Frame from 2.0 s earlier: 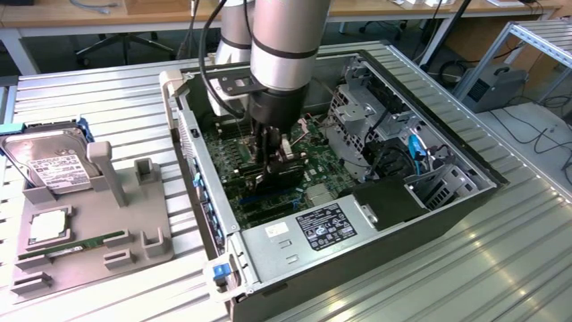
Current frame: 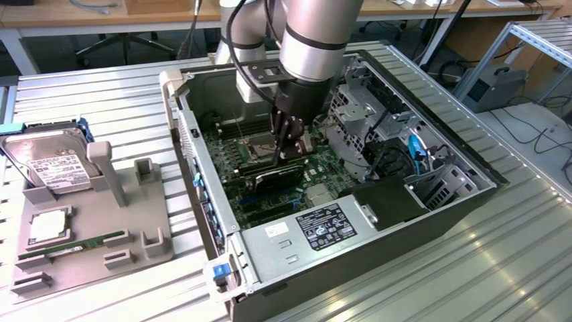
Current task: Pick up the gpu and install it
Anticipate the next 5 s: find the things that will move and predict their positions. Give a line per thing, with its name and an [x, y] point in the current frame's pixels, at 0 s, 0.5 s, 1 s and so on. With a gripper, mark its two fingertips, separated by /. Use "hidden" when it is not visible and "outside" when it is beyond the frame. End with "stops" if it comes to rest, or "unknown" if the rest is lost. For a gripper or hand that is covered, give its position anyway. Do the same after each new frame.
gripper: [280, 162]/[280, 162] [280, 162]/[280, 162] [277, 163]/[277, 163] [268, 166]/[268, 166] [261, 169]/[261, 170] [259, 172]/[259, 172] stops

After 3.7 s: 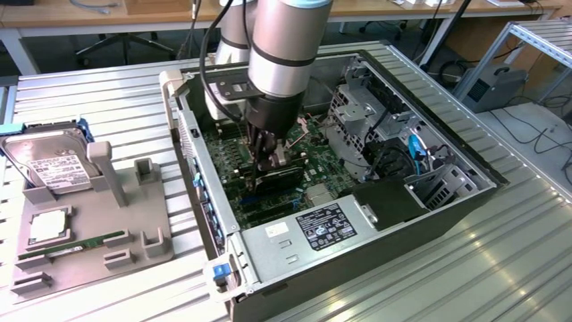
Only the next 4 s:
gripper: [258, 174]/[258, 174] [256, 175]/[257, 175] [256, 175]/[256, 175] [256, 172]/[256, 173] [256, 168]/[257, 169] [258, 168]/[259, 168] [268, 165]/[268, 165] [276, 163]/[276, 163] [279, 162]/[279, 162]

